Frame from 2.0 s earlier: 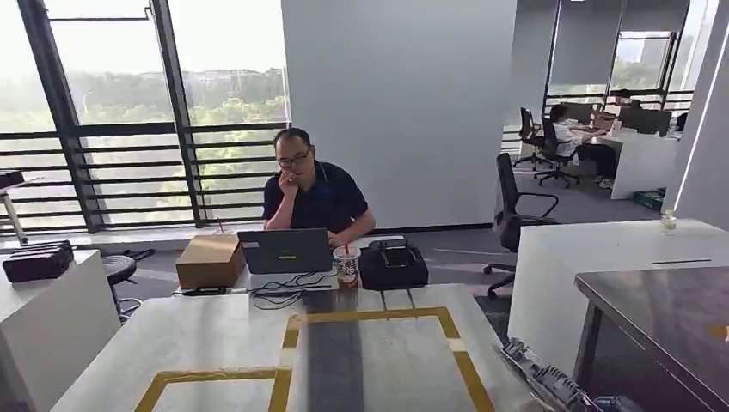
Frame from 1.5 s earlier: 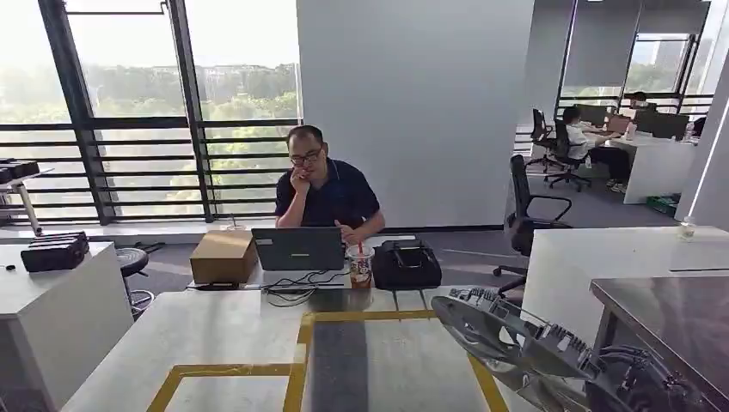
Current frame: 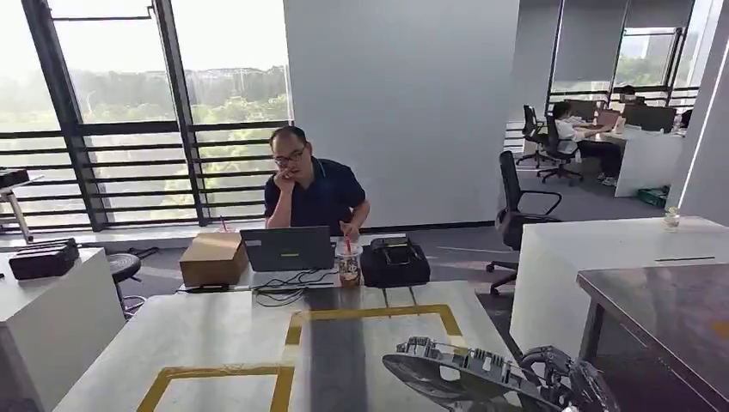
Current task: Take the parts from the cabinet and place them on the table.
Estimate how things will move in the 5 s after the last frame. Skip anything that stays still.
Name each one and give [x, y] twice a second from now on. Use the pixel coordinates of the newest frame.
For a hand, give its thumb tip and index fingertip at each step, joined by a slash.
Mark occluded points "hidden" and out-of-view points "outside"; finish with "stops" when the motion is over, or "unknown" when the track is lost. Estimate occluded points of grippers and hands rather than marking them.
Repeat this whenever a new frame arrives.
silver hubcap: [477, 388] [477, 389] [473, 388] [471, 394] [469, 403] [478, 406] [468, 404] [477, 402] [465, 401] stops
black robot hand: [524, 405]/[521, 361] [512, 407]/[509, 372] outside outside outside outside [524, 385]/[523, 338] [548, 321]/[548, 259] [595, 329]/[593, 236] outside outside

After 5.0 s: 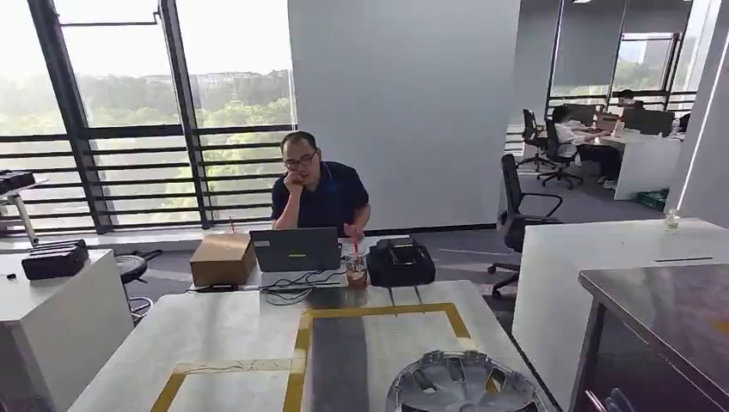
silver hubcap: [464, 402] [471, 401] [466, 397] [469, 393] [464, 384] [466, 376] [463, 367] [461, 359] [458, 348] [456, 337] [456, 327]
human hand on the left: [289, 174]/[298, 175] [295, 173]/[304, 175] [293, 174]/[302, 175] [297, 175]/[306, 176] [322, 193]/[326, 198] outside outside outside outside outside outside
human hand on the right: [345, 224]/[349, 233] [350, 224]/[353, 233] [348, 224]/[351, 232] [349, 225]/[352, 233] [351, 222]/[354, 231] [354, 217]/[357, 226] [354, 214]/[357, 222] [353, 210]/[357, 218] [353, 208]/[357, 215] [354, 206]/[357, 212] [357, 204]/[360, 210]

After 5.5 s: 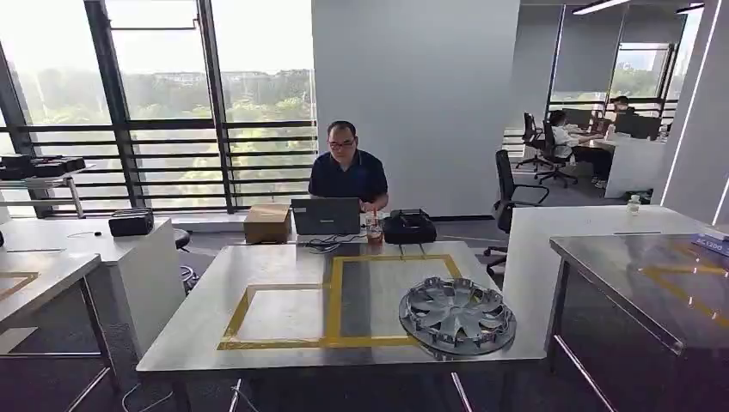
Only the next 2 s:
silver hubcap: [457, 318] [452, 304] [448, 295] [447, 290] [447, 285]

